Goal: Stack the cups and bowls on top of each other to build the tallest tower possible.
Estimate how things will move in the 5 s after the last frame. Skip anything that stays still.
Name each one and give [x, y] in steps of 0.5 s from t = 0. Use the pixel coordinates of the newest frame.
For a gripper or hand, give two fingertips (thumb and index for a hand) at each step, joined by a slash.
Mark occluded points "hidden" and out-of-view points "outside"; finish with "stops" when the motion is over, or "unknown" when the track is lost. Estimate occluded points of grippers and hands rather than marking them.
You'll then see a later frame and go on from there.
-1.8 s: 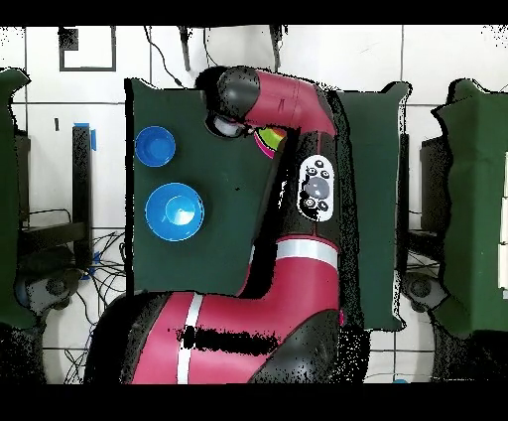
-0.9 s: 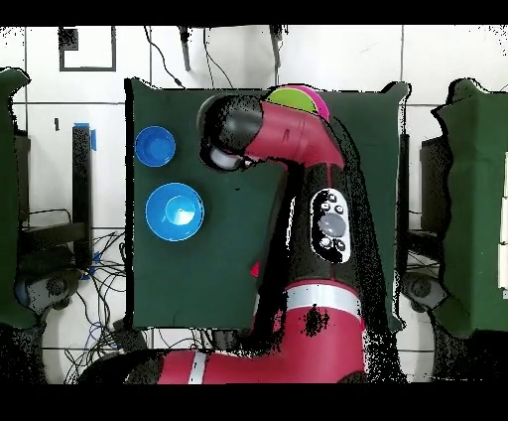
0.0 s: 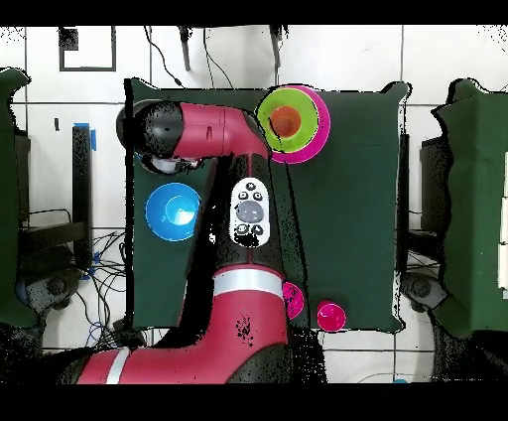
gripper: [175, 156]/[192, 162] [195, 163]/[209, 169] [199, 160]/[213, 165] [184, 149]/[198, 155] [178, 133]/[193, 139] [171, 121]/[186, 127] [162, 122]/[177, 128] [161, 130]/[176, 136] [165, 144]/[179, 149] [167, 156]/[181, 161] [161, 156]/[176, 161]

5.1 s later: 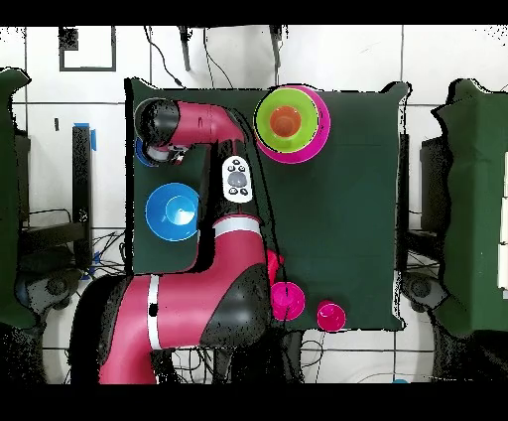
small dark blue bowl: [155, 147] [148, 156] [145, 151] [149, 139] [165, 112] [175, 90] [181, 90] [213, 101] [247, 108] [227, 103] [214, 99]
human hand on the left: outside outside outside outside outside outside outside outside outside [56, 80]/[59, 89] [52, 184]/[47, 195]
human hand on the right: outside outside outside outside outside outside outside outside outside [71, 37]/[78, 42] [111, 120]/[121, 127]
gripper: [161, 156]/[175, 161] [158, 162]/[166, 164] [155, 156]/[155, 156] [160, 149]/[160, 149] [181, 118]/[181, 118] [195, 95]/[195, 95] [192, 103]/[192, 103] [228, 112]/[228, 112] [260, 118]/[260, 118] [238, 115]/[238, 115] [224, 110]/[224, 110]

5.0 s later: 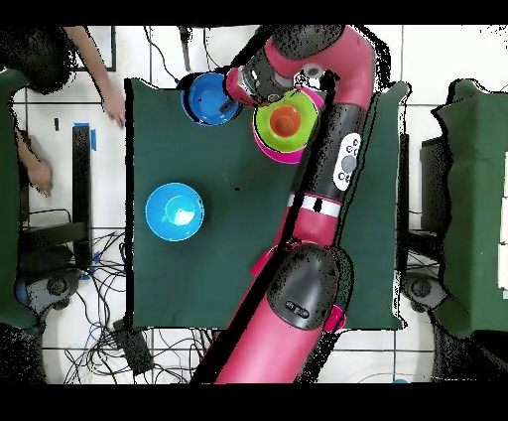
small dark blue bowl: [214, 99] [220, 102] [232, 103] [236, 102] [247, 101] [255, 102] [261, 102] [266, 101] [272, 100] stops
human hand on the left: [52, 184]/[47, 195] [38, 245]/[34, 260] [36, 232]/[31, 245] [32, 231]/[27, 243] [31, 226]/[27, 235] [39, 193]/[36, 204] outside outside outside outside outside
human hand on the right: [111, 120]/[121, 127] [117, 134]/[125, 140] [117, 135]/[125, 141] [117, 135]/[125, 141] [116, 135]/[124, 141] [101, 109]/[110, 118] outside outside outside outside outside
gripper: [224, 110]/[224, 110] [233, 112]/[233, 112] [244, 113]/[244, 113] [249, 112]/[249, 112] [259, 109]/[259, 109] [268, 108]/[268, 108] [274, 107]/[274, 107] [278, 106]/[278, 106] [285, 105]/[285, 105] stops

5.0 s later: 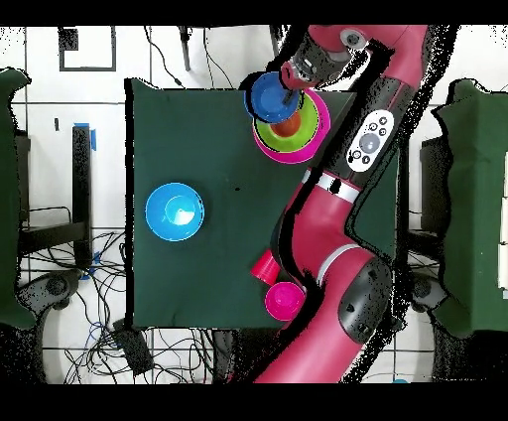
small dark blue bowl: [274, 97] [274, 95] [276, 93] [278, 95] [283, 101] [288, 108] [291, 113] [291, 119] stops
gripper: [286, 101]/[286, 101] [287, 100]/[287, 100] [289, 98]/[289, 98] [290, 98]/[290, 98] [295, 104]/[295, 104] [300, 110]/[300, 110] [301, 115]/[301, 115] [301, 120]/[301, 120] stops

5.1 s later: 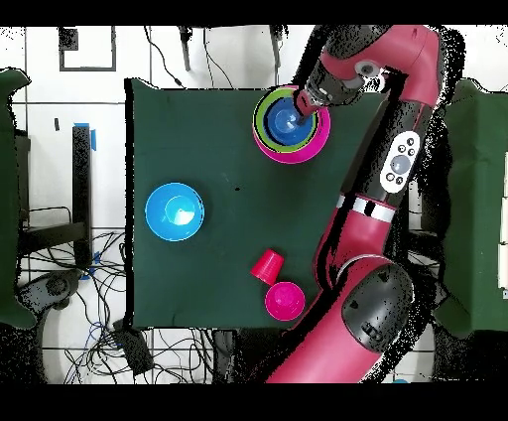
gripper: [300, 122]/[300, 122] [301, 123]/[301, 123] [302, 123]/[302, 123] [296, 127]/[308, 122] [294, 127]/[307, 122] [288, 124]/[301, 119] [290, 123]/[304, 118] [292, 115]/[306, 110] [295, 107]/[310, 102] [297, 100]/[314, 94] [289, 93]/[306, 86]

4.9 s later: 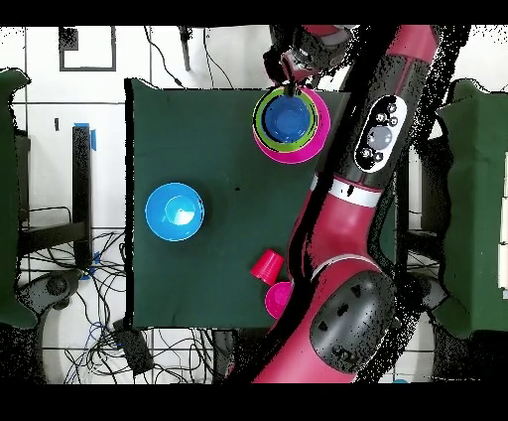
gripper: [291, 94]/[308, 87] [271, 97]/[287, 88] [243, 118]/[258, 108] [229, 143]/[247, 133] [226, 153]/[242, 144] [224, 169]/[240, 159] [226, 185]/[241, 175] [229, 203]/[243, 193] [240, 225]/[254, 214] [241, 241]/[254, 232] [242, 253]/[256, 246]

